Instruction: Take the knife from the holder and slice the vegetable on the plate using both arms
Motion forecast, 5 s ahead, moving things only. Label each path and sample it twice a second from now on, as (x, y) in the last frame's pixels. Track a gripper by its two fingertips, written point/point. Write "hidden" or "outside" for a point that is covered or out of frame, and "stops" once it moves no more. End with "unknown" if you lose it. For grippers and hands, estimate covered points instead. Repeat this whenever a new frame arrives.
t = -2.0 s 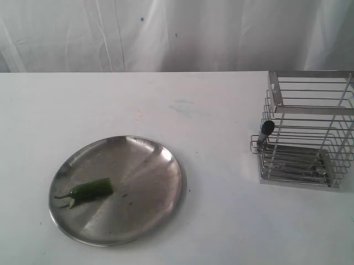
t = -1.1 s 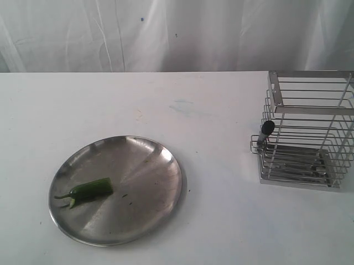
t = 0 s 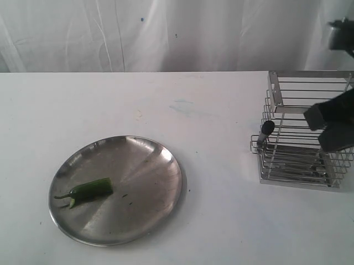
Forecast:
black knife: (263, 139) (263, 139) (263, 139) hidden hidden hidden hidden (271, 145) stops
robot's right gripper: (323, 147)/(323, 147) (294, 131)/(294, 131) (252, 112)/(267, 114) (237, 124)/(262, 119) (275, 169)/(301, 159) (250, 158)/(277, 158) (245, 141)/(271, 143) (273, 130)/(276, 131) (270, 131)/(290, 129) (265, 144)/(290, 137) (269, 149)/(287, 143)

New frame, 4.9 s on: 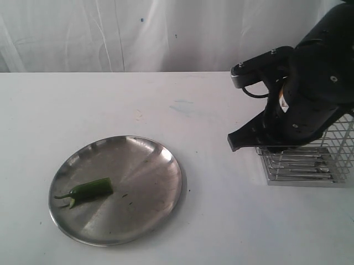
black knife: (271, 146) (278, 139) (294, 102) (217, 64) (173, 79) (161, 129) (152, 176) (157, 191) (159, 194) stops
wire knife holder rack: (311, 129) (319, 126) stops
robot's right gripper: (266, 149)/(284, 143) (281, 136)/(298, 129) (290, 90)/(310, 84) (249, 49)/(269, 46) (190, 93)/(206, 91) (157, 152)/(172, 146) (164, 193)/(177, 187) (174, 226)/(187, 219) (169, 226)/(191, 217) (160, 200)/(187, 190) (201, 191)/(227, 183)

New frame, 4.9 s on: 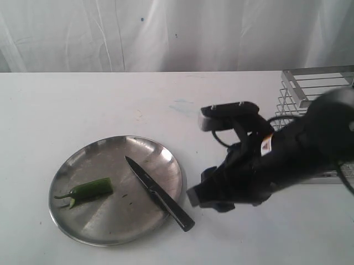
black knife: (159, 194) (159, 194) (159, 194) (151, 195) (144, 197) (140, 199) (136, 202) (135, 203) (136, 203) (114, 213) (84, 226)
green cucumber: (90, 190) (90, 190) (90, 190) (90, 190) (90, 190) (90, 190) (90, 190) (93, 184) (98, 174) (92, 168) (83, 165)
robot's right gripper: (197, 204)/(223, 194) (177, 207)/(194, 203) (175, 216)/(198, 213) (159, 228)/(180, 231) (158, 230)/(165, 234) (159, 226)/(167, 228) (166, 225)/(173, 224) (152, 245)/(161, 248) (152, 245)/(162, 249) (148, 238)/(164, 244) (154, 222)/(172, 226)

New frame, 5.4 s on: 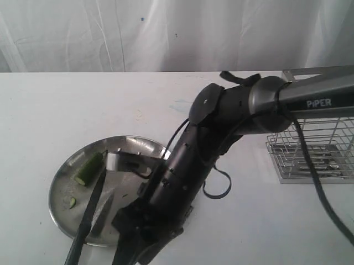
black knife: (86, 222) (86, 222) hidden hidden hidden hidden hidden (86, 221) (123, 198) (153, 180) (152, 185)
robot's right gripper: outside outside outside outside/(60, 264) (51, 264)/(84, 260) outside outside (74, 253)/(90, 250) (157, 207)/(168, 198) (172, 209)/(179, 199) (168, 214)/(178, 198)

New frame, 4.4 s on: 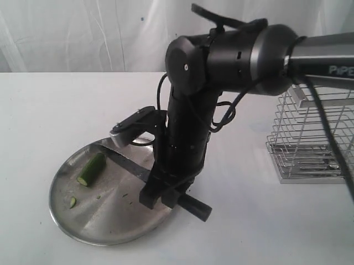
black knife: (153, 179) (152, 184) (151, 188) (150, 192) hidden (152, 193) (153, 188) (150, 175) (147, 162) (158, 168) (156, 152)
robot's right gripper: (167, 207)/(175, 198) (171, 212)/(178, 201) (172, 207)/(185, 185) (163, 192)/(172, 162) (172, 226)/(182, 197) (197, 220)/(207, 194) (188, 206)/(194, 192) (181, 211)/(188, 201) (189, 210)/(195, 202) (197, 211)/(203, 202) (188, 207)/(195, 198)

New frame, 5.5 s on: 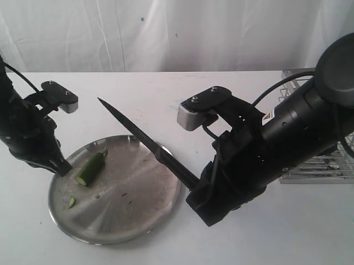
black knife: (158, 152) (163, 145) (163, 143) (166, 141) (175, 133) (177, 131) stops
green cucumber: (91, 168) (91, 168) (91, 167) (90, 161) (86, 176) (93, 169) (102, 166) (116, 151) stops
round steel plate: (114, 190) (114, 190) (115, 190) (115, 190) (106, 190) (102, 189) stops
robot's left gripper: (62, 170)/(64, 171) (77, 158)/(100, 167) (87, 172)/(101, 174) (99, 159)/(112, 147) (81, 189)/(89, 173) (97, 175)/(105, 160) (102, 169)/(116, 139) (55, 82)/(76, 91) (92, 114)/(91, 116) (86, 144)/(86, 146) (119, 151)/(116, 159)
robot's right gripper: (190, 207)/(197, 199) (192, 199)/(199, 192) (192, 199)/(199, 192) (192, 196)/(199, 190) (204, 188)/(212, 180) stops

